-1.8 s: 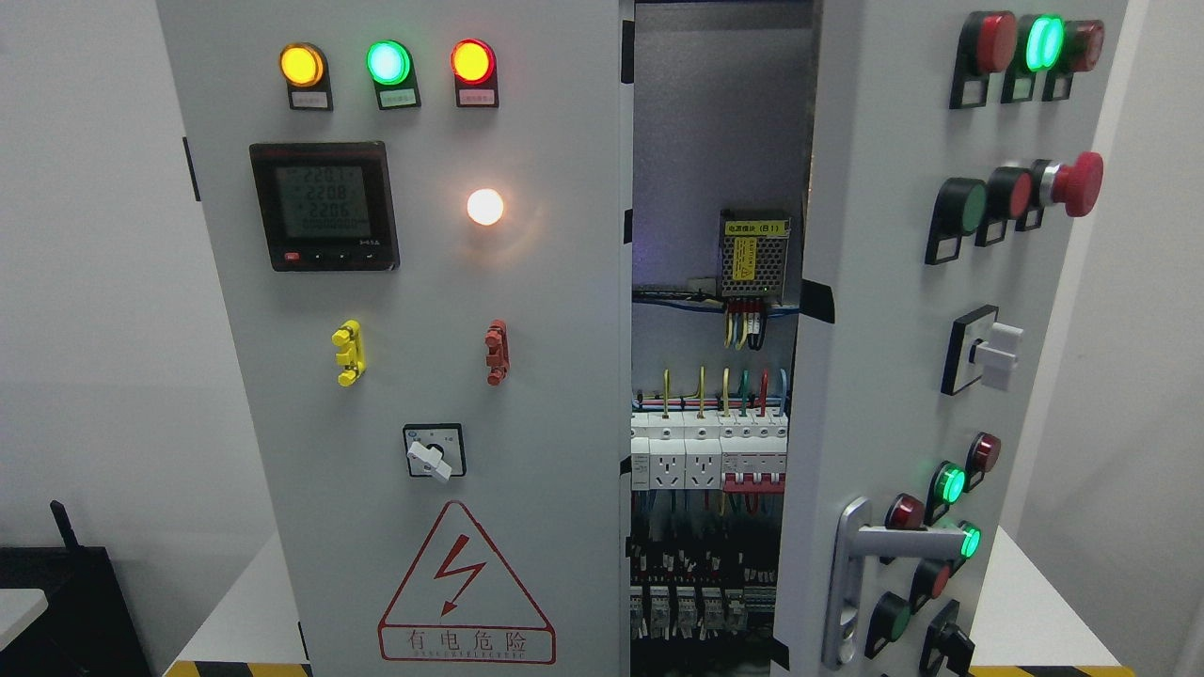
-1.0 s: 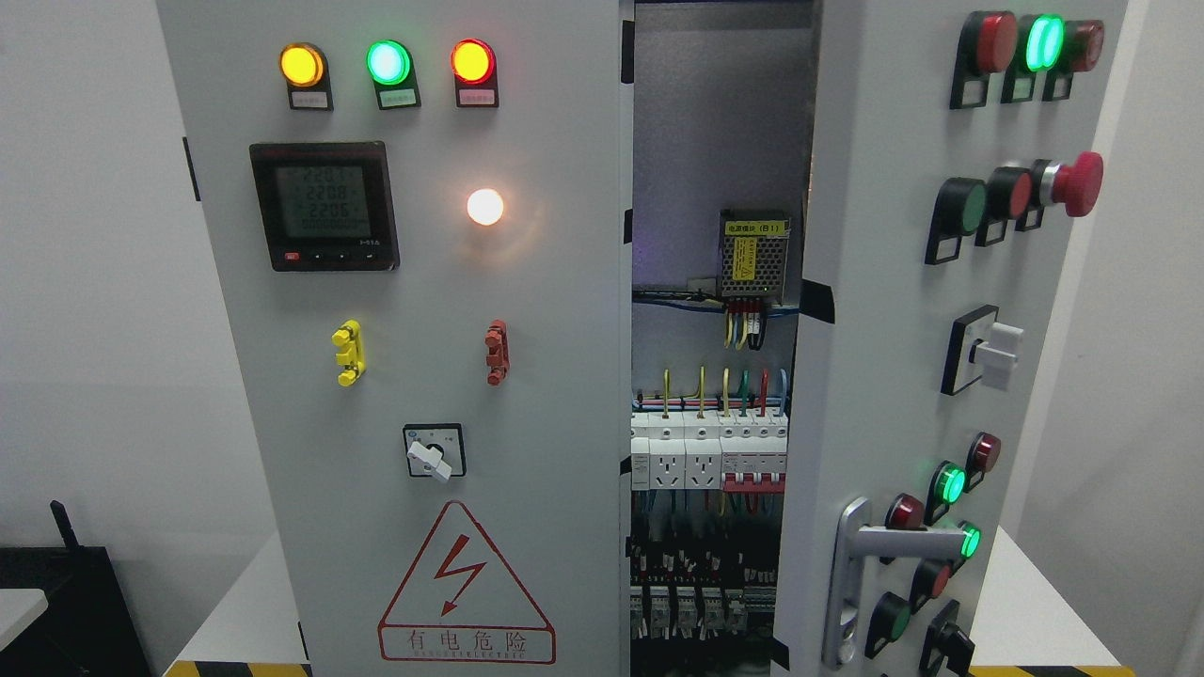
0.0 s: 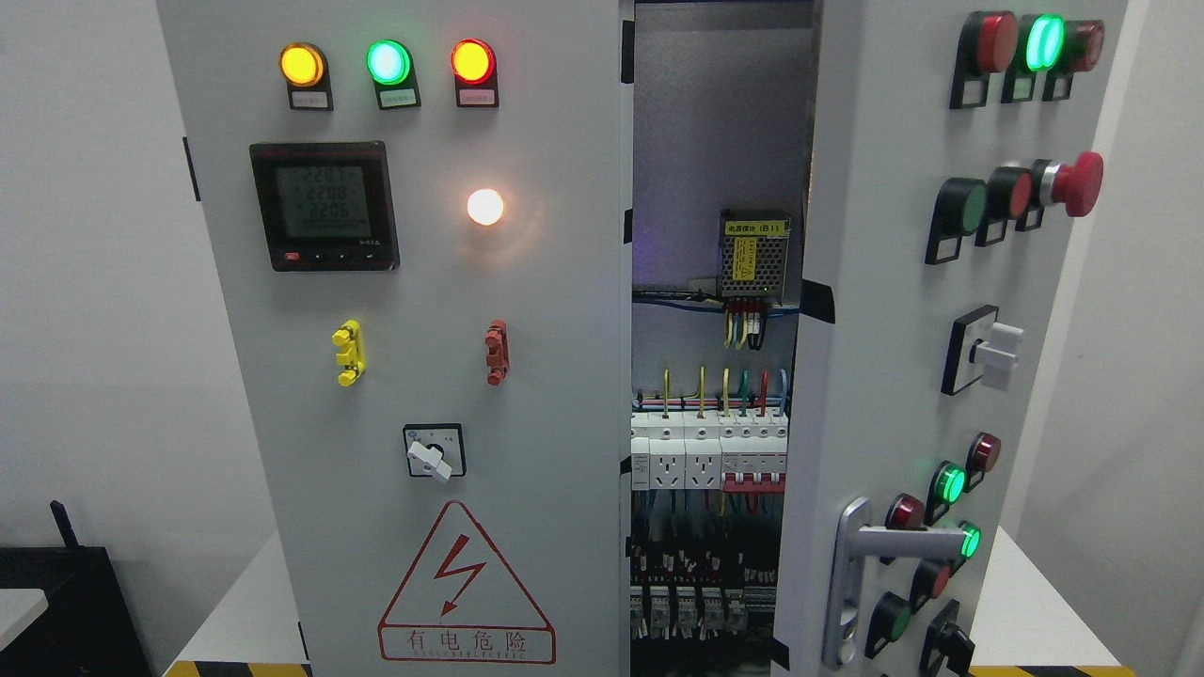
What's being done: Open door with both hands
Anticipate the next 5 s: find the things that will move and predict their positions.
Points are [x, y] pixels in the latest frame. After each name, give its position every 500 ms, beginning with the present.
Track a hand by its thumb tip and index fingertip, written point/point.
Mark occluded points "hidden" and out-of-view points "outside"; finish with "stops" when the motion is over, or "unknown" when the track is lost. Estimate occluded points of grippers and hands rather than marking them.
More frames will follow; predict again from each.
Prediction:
left hand: outside outside outside outside outside outside outside outside outside [220, 622]/[282, 631] [189, 535]/[327, 549]

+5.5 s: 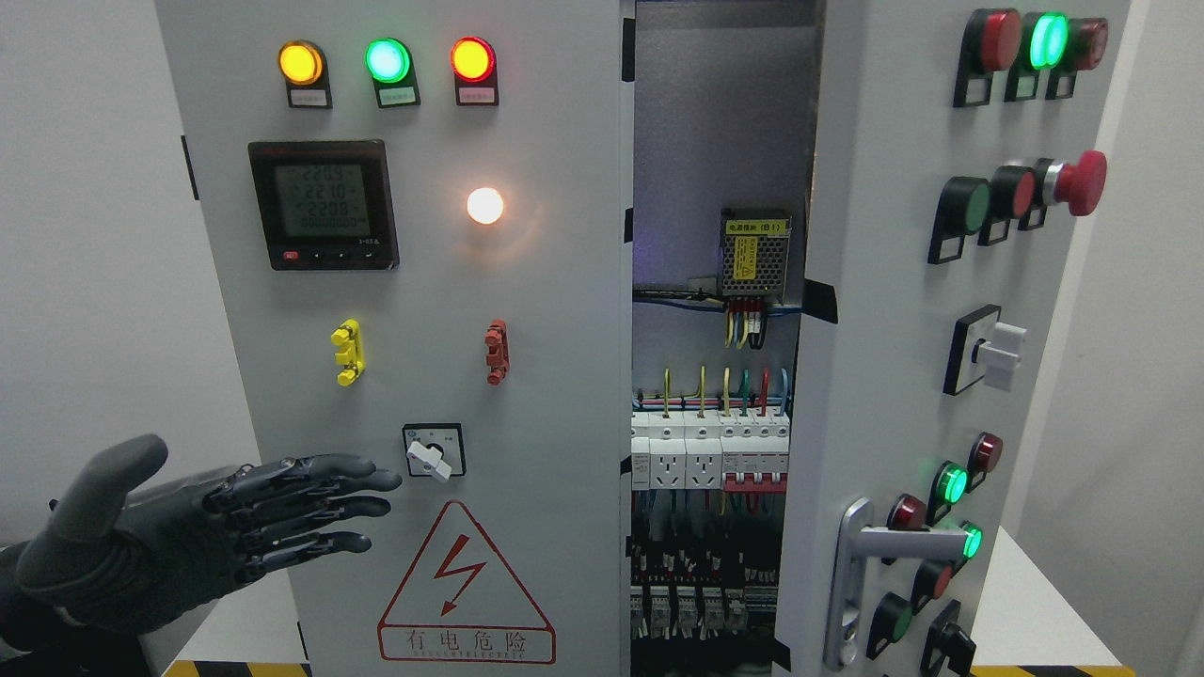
grey cabinet door with push buttons and handle: [933, 323] [933, 323] [933, 323] [933, 323] [933, 323] [933, 323] [933, 323] [933, 323] [933, 323] [972, 325] [1011, 327]
left hand: [158, 446]/[373, 466] [222, 466]/[412, 496] [269, 429]/[459, 474] [325, 381]/[513, 440] [397, 320]/[578, 388] [500, 294]/[663, 368] [609, 295]/[750, 372] [693, 295]/[825, 374] [741, 292]/[861, 380] [783, 298]/[899, 389] [825, 306]/[938, 399]

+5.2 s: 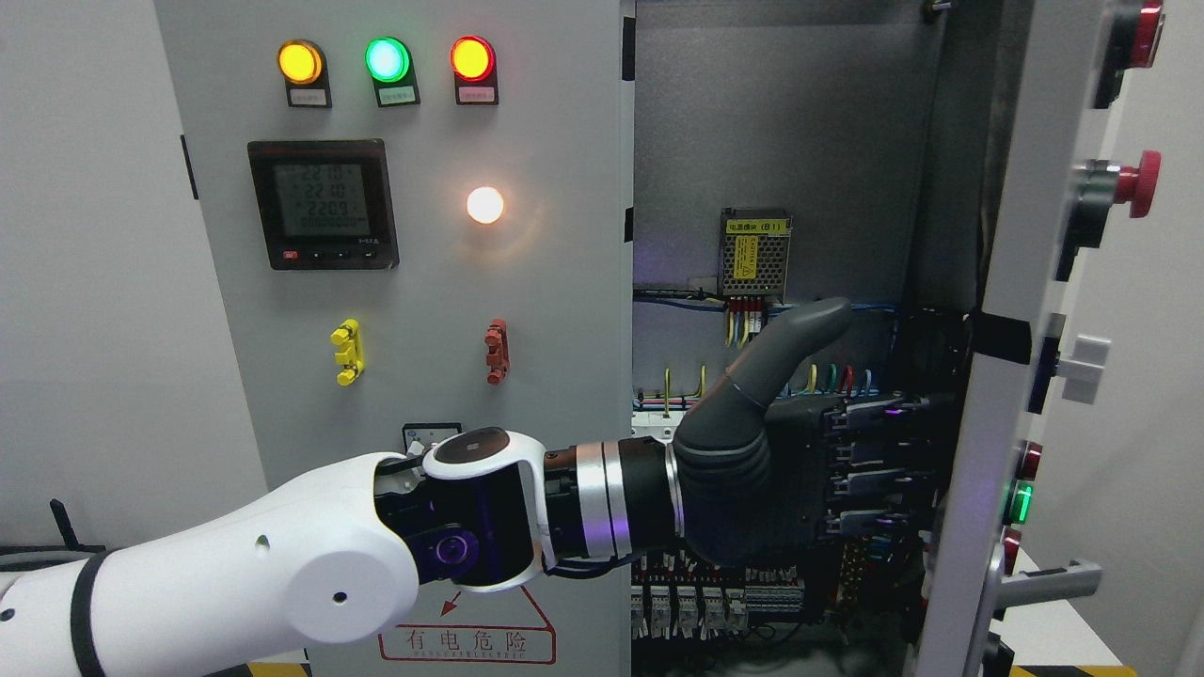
grey cabinet door with push buttons and handle: [1027, 327] [1070, 335] [1110, 350] [1118, 353] [1127, 357] stops
left hand: [843, 308]/[954, 402] [897, 312]/[1031, 410] [967, 284]/[1125, 387] [1074, 292]/[1161, 404] [1182, 299]/[1197, 420] [1202, 320]/[1202, 445] [1202, 341]/[1202, 468] [1202, 353]/[1202, 479] [1202, 364]/[1202, 490] [1130, 359]/[1168, 466] [975, 395]/[1093, 476]

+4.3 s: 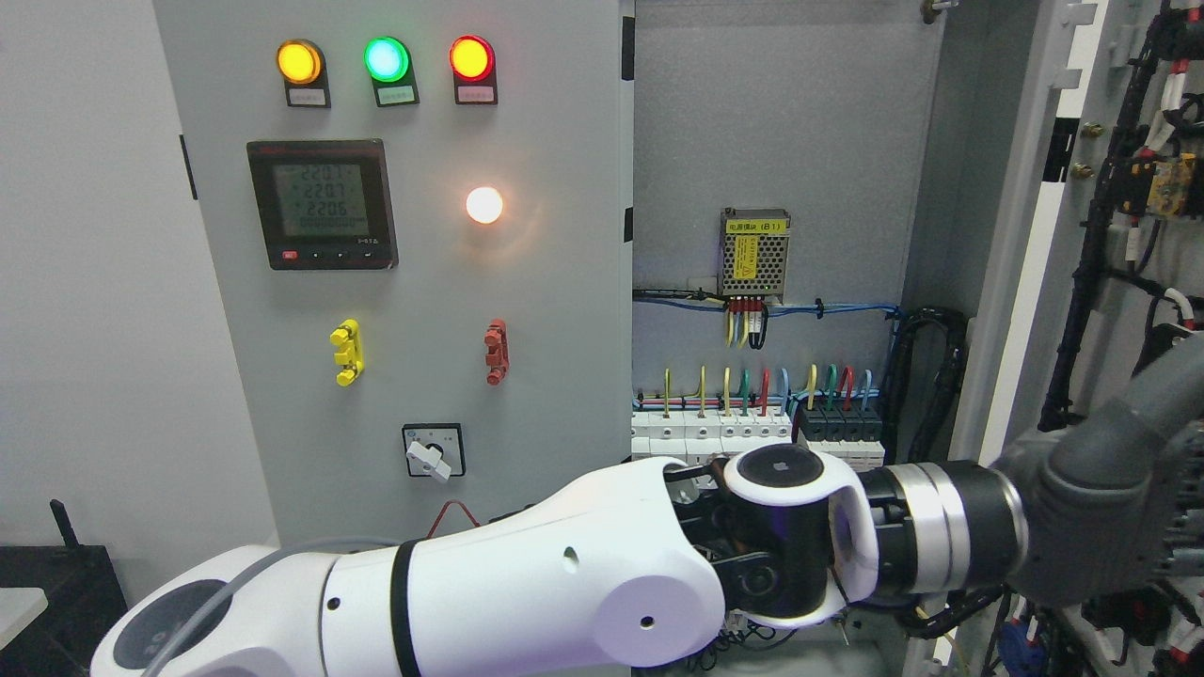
left hand: [1202, 342]/[1202, 461] [1013, 386]/[1112, 473] outside outside outside outside outside outside outside outside outside

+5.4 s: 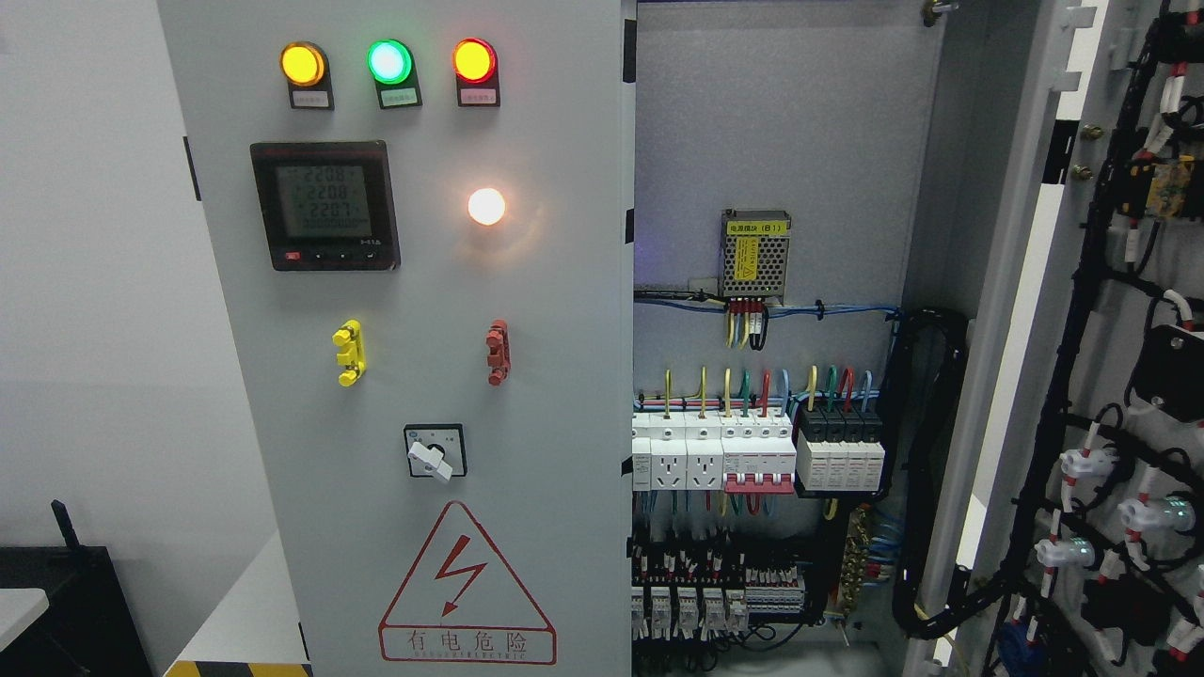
right hand: outside outside outside outside outside outside outside outside outside [771, 675]/[715, 669] [751, 664]/[696, 618]

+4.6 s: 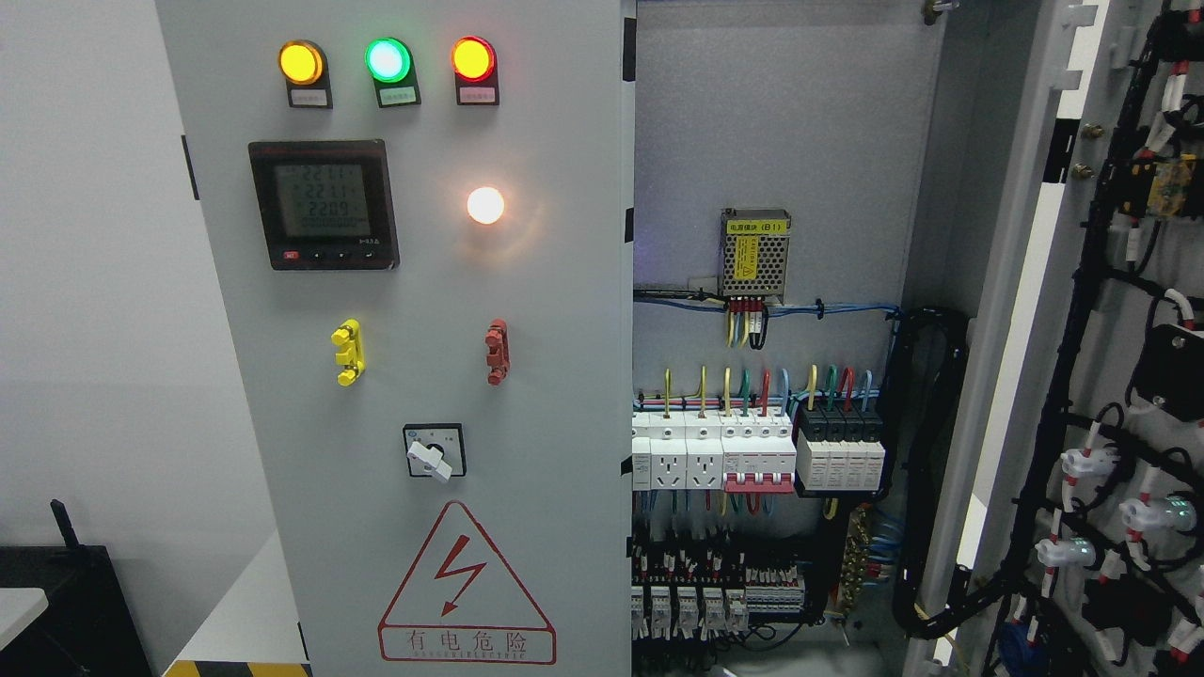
right hand: [771, 675]/[715, 669] [745, 660]/[690, 604] [724, 613]/[673, 572] [705, 570]/[659, 540] [700, 549]/[655, 527] [696, 541]/[652, 521] [693, 532]/[650, 515] [686, 527]/[645, 512] [678, 523]/[637, 508] [673, 518]/[631, 504] [667, 513]/[629, 501]

